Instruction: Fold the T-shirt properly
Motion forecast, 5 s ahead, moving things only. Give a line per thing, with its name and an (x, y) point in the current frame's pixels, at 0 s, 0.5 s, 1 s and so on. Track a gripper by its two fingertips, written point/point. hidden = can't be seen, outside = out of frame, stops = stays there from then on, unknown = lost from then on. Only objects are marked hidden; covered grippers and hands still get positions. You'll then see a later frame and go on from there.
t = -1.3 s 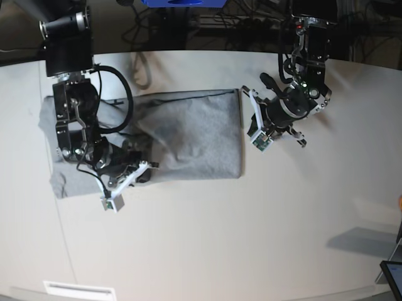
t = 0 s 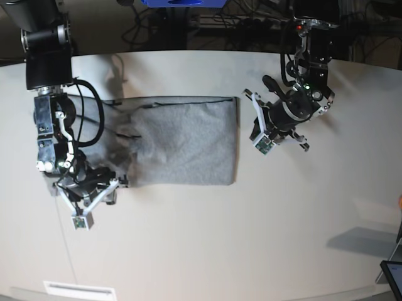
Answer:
grey T-shirt with black lettering: (138, 143) (138, 143) (138, 143) (143, 143) (165, 143) (188, 142) (198, 142) stops
robot's left gripper: (254, 134)/(254, 134) (230, 160)/(226, 157) (211, 160)/(201, 150) (211, 147)/(201, 138) (238, 150)/(229, 141) (282, 149)/(273, 140) (314, 161)/(303, 153) (369, 114)/(358, 108) (372, 104)/(361, 99) (371, 105)/(360, 100) (358, 103)/(348, 96)
robot's right gripper: (114, 200)/(101, 199) (96, 189)/(81, 189) (92, 167)/(77, 166) (99, 165)/(84, 165) (101, 161)/(86, 160) (81, 162)/(68, 159) (81, 146)/(66, 139) (83, 147)/(71, 137) (113, 151)/(101, 143) (105, 137)/(87, 133) (125, 118)/(96, 126)

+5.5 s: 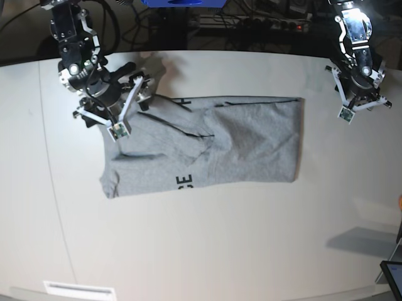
robot's right gripper: (142, 110)/(114, 121) (141, 121)/(113, 132) (137, 121)/(117, 129) (130, 126)/(129, 126) (129, 144)/(129, 144) (131, 158)/(130, 159) (137, 141)/(136, 142) (116, 134)/(102, 137) (123, 122)/(98, 129) (129, 116)/(109, 120) (119, 119)/(118, 119)

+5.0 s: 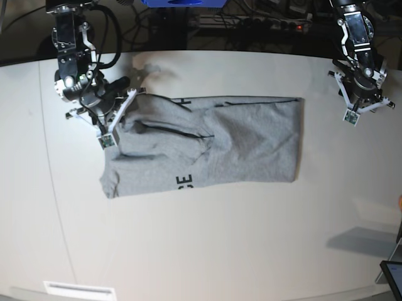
robot's left gripper: (357, 101)/(347, 95) (357, 101)/(347, 95) (357, 100)/(347, 95) (358, 100)/(347, 94) (358, 100)/(348, 94) (358, 100)/(348, 95) (358, 100)/(348, 94) (358, 100)/(347, 94) (344, 112)/(334, 106) (341, 116)/(331, 109) (330, 121)/(320, 115)
robot's right gripper: (119, 119)/(118, 119) (118, 140)/(117, 141) (119, 140)/(118, 140) (123, 144)/(112, 147) (83, 166)/(72, 168) (80, 144)/(71, 146) (85, 141)/(65, 141) (114, 143)/(96, 142) (146, 143)/(127, 145) (148, 151)/(131, 151) (145, 147)/(131, 146)

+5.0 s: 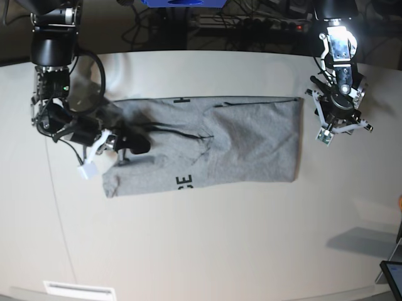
grey T-shirt with black lettering: (200, 143) (200, 142) (195, 140) (188, 140) (180, 137) (179, 134) (177, 131) (178, 129) stops
robot's left gripper: (330, 121)/(320, 115) (329, 122)/(319, 115) (309, 134)/(299, 128) (275, 141)/(267, 133) (245, 141)/(236, 133) (237, 140)/(228, 132) (227, 138)/(218, 130) (228, 138)/(219, 130) (251, 141)/(242, 133) (293, 138)/(283, 131) (314, 131)/(305, 125)
robot's right gripper: (145, 147)/(131, 146) (140, 139)/(138, 140) (132, 142)/(130, 141) (131, 147)/(129, 147) (153, 144)/(151, 144) (168, 145)/(165, 145) (183, 141)/(181, 141) (191, 133)/(173, 135) (210, 130)/(193, 133) (151, 165)/(133, 166) (128, 140)/(128, 140)

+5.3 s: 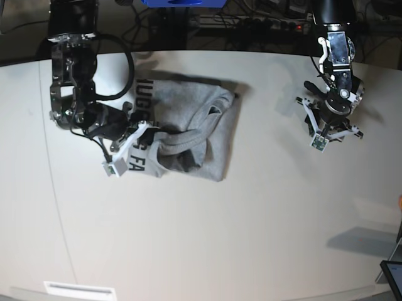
robot's left gripper: (318, 128)/(308, 122) (318, 128)/(308, 122) (318, 128)/(308, 122) (319, 126)/(309, 120) (283, 80)/(281, 78) (282, 81)/(280, 79) (282, 80)/(280, 78) (280, 80)/(278, 77) (245, 73)/(243, 70) (240, 79)/(238, 77) (244, 107)/(243, 105)
robot's right gripper: (153, 139)/(152, 139) (169, 146)/(169, 146) (189, 145)/(189, 145) (184, 172)/(184, 172) (158, 149)/(157, 149) (156, 119)/(156, 119) (163, 153)/(162, 153) (162, 147)/(162, 147) (142, 178)/(141, 178) (129, 178)/(129, 178) (128, 176)/(128, 176)

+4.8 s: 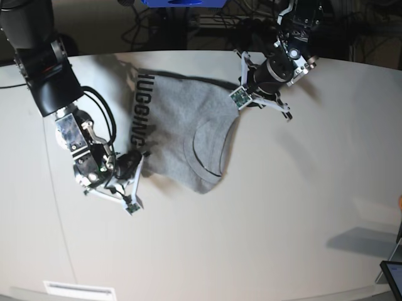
grey T-shirt with black lettering: (183, 129) (183, 129) (183, 129) (183, 129) (183, 129) (183, 130) (182, 135) (181, 141) (181, 140) (177, 138) (173, 138)
robot's left gripper: (243, 99)/(242, 97) (245, 107)/(243, 105) (245, 119)/(243, 117) (274, 108)/(272, 106) (231, 74)/(230, 72) (230, 93)/(229, 90) (234, 116)/(232, 114) (245, 145)/(243, 143) (240, 158)/(239, 156) (222, 169)/(221, 167) (204, 175)/(203, 173)
robot's right gripper: (128, 177)/(128, 177) (128, 174)/(128, 174) (119, 163)/(118, 164) (116, 172)/(115, 172) (120, 180)/(120, 180) (130, 171)/(129, 171) (127, 165)/(127, 165) (125, 159)/(125, 159) (131, 145)/(131, 145) (134, 130)/(134, 131) (132, 117)/(132, 117)

